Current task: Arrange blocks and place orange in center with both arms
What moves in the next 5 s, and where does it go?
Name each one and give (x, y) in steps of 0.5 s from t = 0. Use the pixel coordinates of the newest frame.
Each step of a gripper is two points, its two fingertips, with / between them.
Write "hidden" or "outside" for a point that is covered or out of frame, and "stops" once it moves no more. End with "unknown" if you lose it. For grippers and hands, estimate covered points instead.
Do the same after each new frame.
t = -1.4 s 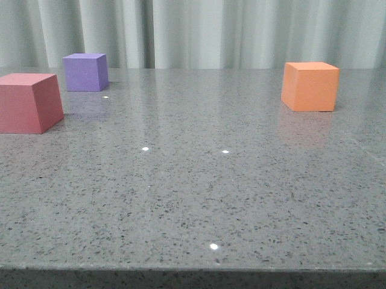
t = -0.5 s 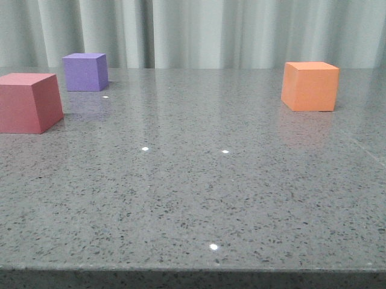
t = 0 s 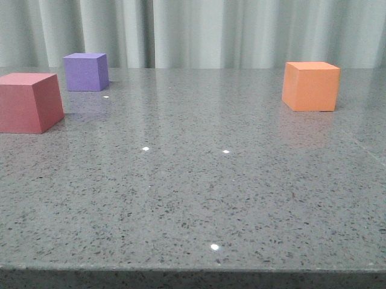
orange block: (310, 86) (310, 86) (310, 86) (310, 86) (310, 86) (275, 84) (232, 80) (188, 77) (188, 84) stops
robot's right gripper: outside outside outside (310, 33)/(354, 37) (294, 71)/(333, 73) (293, 72)/(323, 74) (193, 30)/(225, 35) (175, 66)/(205, 68) (173, 73)/(209, 75) (181, 17)/(221, 19) outside

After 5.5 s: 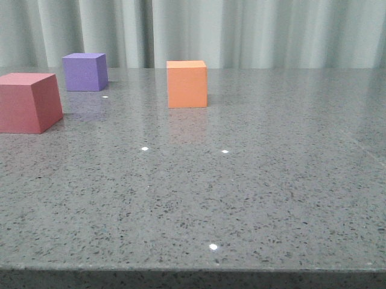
robot's left gripper: outside outside outside outside outside outside outside outside outside outside (160, 30)/(199, 26)

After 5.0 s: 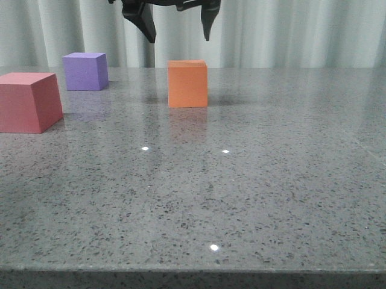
orange block: (188, 84) (188, 84) (188, 84) (180, 69) (157, 11) (117, 28) (76, 45) (56, 67) (61, 82) stops
robot's left gripper: (160, 30)/(199, 26) (164, 44)/(202, 41) (167, 66)/(204, 64) (172, 71)/(198, 70) outside outside (32, 26)/(60, 26) (45, 58)/(70, 58) (50, 70)/(76, 69) (40, 59)/(78, 59) outside

